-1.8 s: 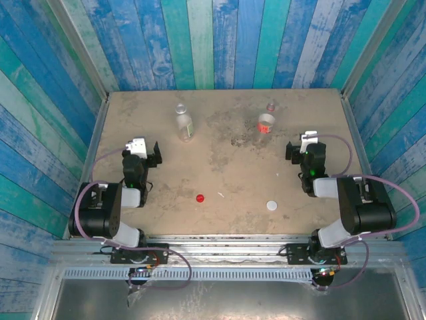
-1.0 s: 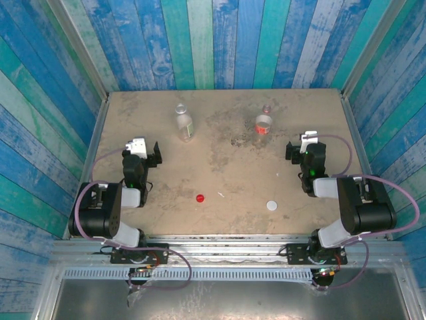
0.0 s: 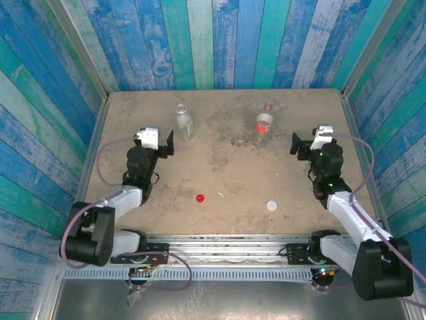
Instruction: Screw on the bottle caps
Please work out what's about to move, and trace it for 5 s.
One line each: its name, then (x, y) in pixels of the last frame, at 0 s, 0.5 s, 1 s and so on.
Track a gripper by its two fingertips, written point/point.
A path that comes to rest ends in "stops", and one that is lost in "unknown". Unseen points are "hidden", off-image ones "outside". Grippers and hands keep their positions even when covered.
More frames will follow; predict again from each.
clear bottle with green label: (184, 123) (184, 123) (184, 124) (185, 124) (189, 126) (203, 137) (225, 156) stops
robot's left gripper: (149, 128)/(172, 132) (169, 107)/(189, 115) (176, 104)/(195, 112) (179, 112)/(195, 121) (185, 114)/(196, 121) (206, 126)/(214, 135) (230, 148)/(235, 160) (230, 149)/(237, 166) (227, 149)/(236, 169) (224, 145)/(235, 163) (224, 149)/(234, 165)
robot's right gripper: (295, 134)/(320, 135) (264, 152)/(286, 141) (251, 157)/(270, 142) (247, 156)/(266, 141) (245, 152)/(265, 138) (251, 149)/(272, 137) (273, 159)/(296, 156) (269, 165)/(290, 161) (260, 170)/(281, 164) (256, 172)/(276, 166) (255, 174)/(274, 168)

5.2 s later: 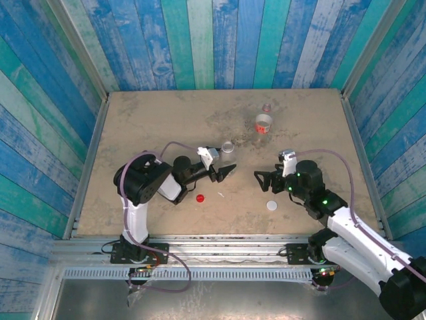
clear bottle with green label: (228, 159) (228, 159) (230, 163) (232, 167) stops
white bottle cap: (272, 205) (272, 205) (272, 205) hidden hidden hidden hidden hidden (233, 155) (233, 155) hidden
robot's left gripper: (226, 150)/(235, 165) (229, 151)/(236, 163) (232, 157)/(237, 169) (233, 160)/(238, 172) stops
robot's right gripper: (256, 173)/(275, 166) (257, 175)/(277, 169) (261, 194)/(280, 190) (264, 201)/(278, 198) (264, 206)/(276, 204) (266, 206)/(275, 204) (256, 185)/(266, 182) (234, 157)/(243, 152) (230, 153)/(239, 148) (229, 156)/(238, 150) (229, 157)/(237, 151)

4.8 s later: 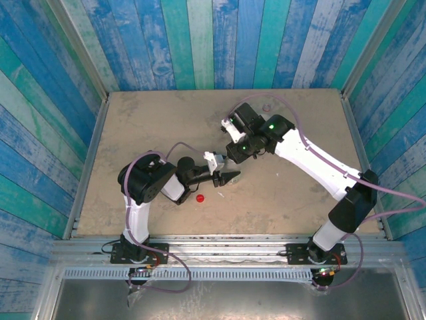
robot's right gripper: (229, 156)/(237, 151) (229, 156)/(237, 150) (228, 157)/(237, 150) (226, 160)/(238, 150) (227, 157)/(245, 146) (230, 150)/(240, 146) (230, 151)/(240, 147) (232, 149)/(241, 146) (234, 150)/(240, 148) (233, 149)/(238, 148) (236, 155)/(242, 153)

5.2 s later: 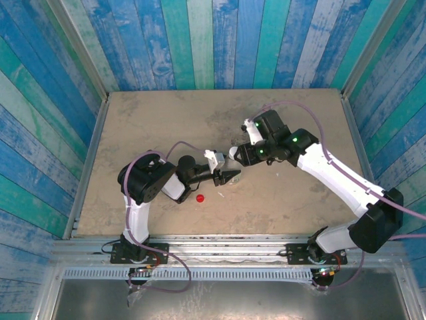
robot's right gripper: (235, 157)/(247, 153) (229, 151)/(244, 144) (229, 154)/(239, 148) (230, 153)/(238, 148) (230, 153)/(238, 148) (230, 153)/(237, 148) (228, 154)/(238, 148) (230, 150)/(241, 144) (233, 149)/(239, 146) (236, 149)/(245, 145) (238, 151)/(245, 148)

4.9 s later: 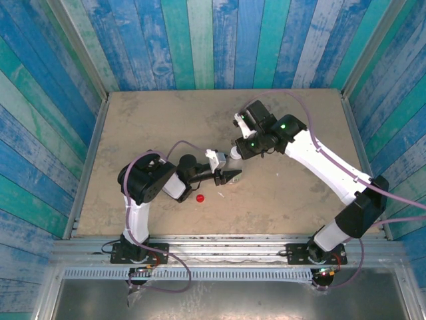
robot's left gripper: (236, 159)/(241, 171) (236, 159)/(241, 171) (236, 159)/(241, 171) (237, 159)/(241, 171) (237, 159)/(241, 171) (237, 159)/(241, 171) (237, 159)/(241, 171) (237, 159)/(241, 171) (237, 159)/(241, 171) (241, 164)/(243, 177) (243, 169)/(243, 182)
robot's right gripper: (238, 151)/(245, 148) (236, 149)/(244, 146) (236, 148)/(242, 146) (237, 155)/(245, 152) (235, 150)/(242, 147) (237, 152)/(242, 150) (237, 152)/(246, 150) (235, 149)/(241, 148) (237, 156)/(246, 153) (241, 164)/(247, 146) (244, 168)/(244, 152)

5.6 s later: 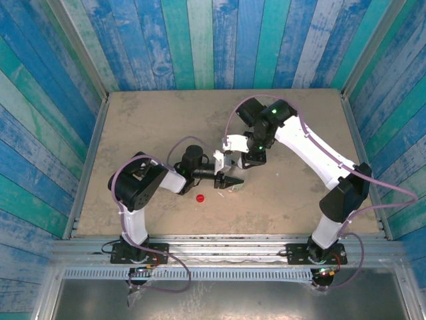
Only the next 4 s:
white bottle cap: (243, 162) (241, 159) (242, 161) (244, 167) (244, 167) (244, 167) hidden (247, 171) (247, 171)
robot's left gripper: (243, 169)/(243, 181) (237, 161)/(241, 174) (237, 162)/(241, 175) (242, 171)/(243, 184) (243, 172)/(243, 185) (242, 170)/(243, 183) (242, 169)/(243, 183) (245, 178)/(243, 190) (245, 178)/(243, 191)
robot's right gripper: (244, 167)/(244, 158) (238, 162)/(245, 155) (239, 165)/(251, 152) (245, 177)/(244, 160) (247, 174)/(246, 164) (243, 172)/(247, 163) (240, 169)/(252, 161) (245, 171)/(250, 153) (247, 176)/(251, 162)

